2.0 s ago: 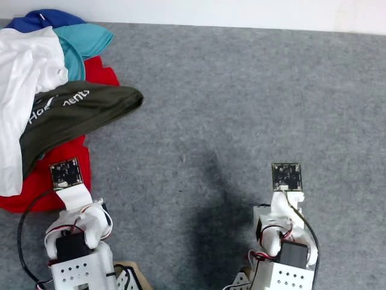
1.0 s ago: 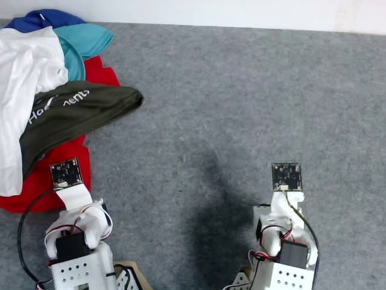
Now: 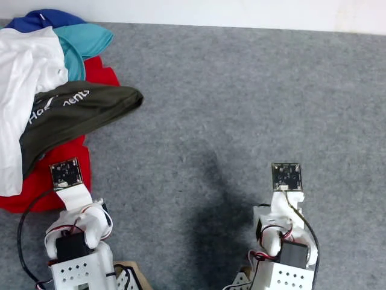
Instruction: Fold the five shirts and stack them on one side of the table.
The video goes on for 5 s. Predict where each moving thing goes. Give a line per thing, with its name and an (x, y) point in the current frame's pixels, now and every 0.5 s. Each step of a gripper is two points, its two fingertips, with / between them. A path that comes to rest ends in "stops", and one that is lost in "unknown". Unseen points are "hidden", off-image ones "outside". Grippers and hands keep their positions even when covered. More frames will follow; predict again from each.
white printed T-shirt: (20, 94) (20, 94) (20, 94) (20, 94) (20, 94) (20, 94) (20, 94) (20, 94) (20, 94) (21, 95) (36, 95)
left gripper: (94, 209)/(88, 211) (94, 209)/(88, 211) (94, 209)/(88, 211) (93, 206)/(87, 209) (88, 191)/(81, 194) (71, 170)/(63, 173) (43, 131)/(32, 136) (32, 93)/(13, 100) (27, 84)/(9, 92) (26, 87)/(21, 89) (54, 79)/(49, 81)
right gripper: (264, 208)/(271, 208) (263, 208)/(270, 208) (262, 208)/(269, 208) (262, 205)/(269, 205) (264, 191)/(273, 191) (265, 176)/(278, 177) (249, 163)/(263, 163) (214, 146)/(227, 145) (211, 150)/(223, 150) stops

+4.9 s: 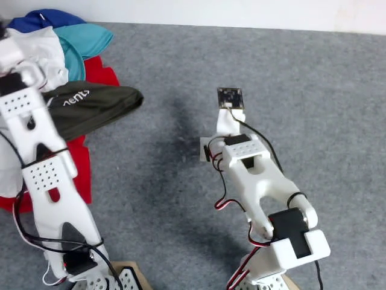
white printed T-shirt: (23, 97) (91, 88) (163, 99) (193, 109) (194, 110) (196, 108) (202, 101) (211, 96) stops
left gripper: (33, 80)/(28, 82) (135, 78)/(130, 78) (230, 86)/(205, 83) (208, 75)/(168, 77) (160, 77)/(125, 82) (149, 92)/(125, 96) (143, 100)/(132, 102) (140, 103)/(135, 105) (153, 101)/(134, 106) (156, 107)/(132, 113) (153, 117)/(128, 123)
right gripper: (211, 150)/(223, 150) (217, 147)/(229, 148) (242, 143)/(254, 146) (256, 142)/(268, 147) (241, 151)/(254, 153) (237, 147)/(248, 148) (262, 118)/(269, 120) (280, 94)/(285, 96) (266, 90)/(280, 92) (256, 107)/(272, 110) (247, 140)/(263, 142)

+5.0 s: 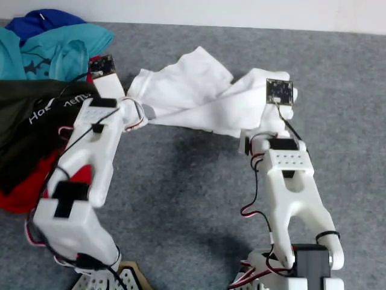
white printed T-shirt: (212, 98) (212, 98) (212, 98) (212, 98) (211, 101) (212, 106) stops
left gripper: (153, 117)/(128, 123) (147, 117)/(131, 121) (147, 115)/(134, 119) (152, 118)/(131, 122) (141, 114)/(136, 115) (157, 117)/(152, 118) (159, 101)/(150, 104) (166, 83)/(149, 92) (163, 103)/(139, 111) (149, 123)/(125, 129) (152, 125)/(131, 127)
right gripper: (247, 140)/(263, 142) (246, 142)/(261, 144) (246, 142)/(261, 144) (246, 143)/(261, 144) (246, 143)/(261, 144) (245, 144)/(260, 146) (242, 150)/(256, 151) (239, 154)/(253, 154) stops

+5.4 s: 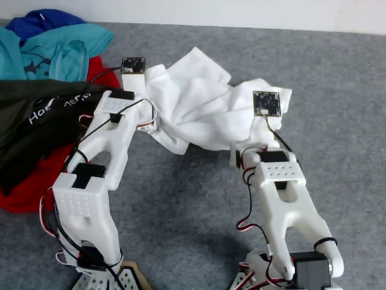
white printed T-shirt: (211, 107) (211, 108) (205, 113) (198, 118) (193, 118) (191, 118) (187, 111) stops
left gripper: (154, 126)/(136, 126) (148, 131)/(143, 130) (135, 145)/(130, 144) (115, 153)/(110, 154) (99, 143)/(95, 145) (98, 140)/(94, 143) (100, 141)/(96, 144) stops
right gripper: (239, 154)/(253, 154) (239, 154)/(254, 154) (243, 152)/(259, 153) (253, 154)/(269, 156) (250, 160)/(265, 161) (249, 151)/(257, 152) (252, 120)/(257, 122) (254, 107)/(260, 107) (250, 120)/(262, 121) (244, 128)/(255, 129) (232, 122)/(238, 122)

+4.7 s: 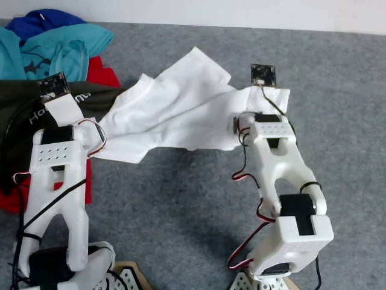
white printed T-shirt: (189, 111) (187, 110) (186, 110) (186, 111) (186, 111) (188, 110) (190, 107) (189, 109) (172, 122) (175, 129) (175, 129)
left gripper: (101, 141)/(97, 144) (101, 141)/(97, 144) (103, 144)/(99, 147) (103, 145)/(99, 148) (103, 145)/(99, 148) (103, 145)/(99, 148) (106, 126)/(101, 129) (84, 97)/(79, 101) (72, 96)/(66, 100) (88, 116)/(83, 120) (92, 120)/(86, 123)
right gripper: (241, 128)/(249, 129) (226, 118)/(231, 118) (213, 131)/(226, 128) (219, 136)/(234, 134) (224, 143)/(230, 141) (236, 134)/(241, 134) (252, 115)/(258, 115) (286, 116)/(299, 119) (280, 136)/(295, 136) (213, 169)/(226, 162) (204, 153)/(218, 147)

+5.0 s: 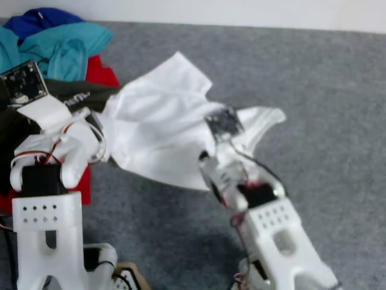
white printed T-shirt: (175, 129) (175, 130) (175, 130) (175, 126) (176, 118) (173, 106) (164, 139) (153, 176) (144, 143) (156, 132) (157, 148)
left gripper: (92, 120)/(86, 123) (95, 119)/(90, 123) (93, 118)/(89, 121) (92, 113)/(87, 117) (88, 101)/(83, 105) (59, 71)/(52, 74) (11, 45)/(9, 49) outside (11, 17)/(10, 22) (68, 30)/(61, 33) (87, 88)/(81, 92)
right gripper: (204, 153)/(218, 147) (199, 157)/(212, 152) (196, 157)/(206, 153) (209, 146)/(214, 143) (238, 123)/(245, 121) (275, 110)/(285, 113) (319, 121)/(331, 127) (337, 142)/(350, 149) (296, 102)/(307, 107) (266, 83)/(275, 86) (253, 109)/(262, 111)

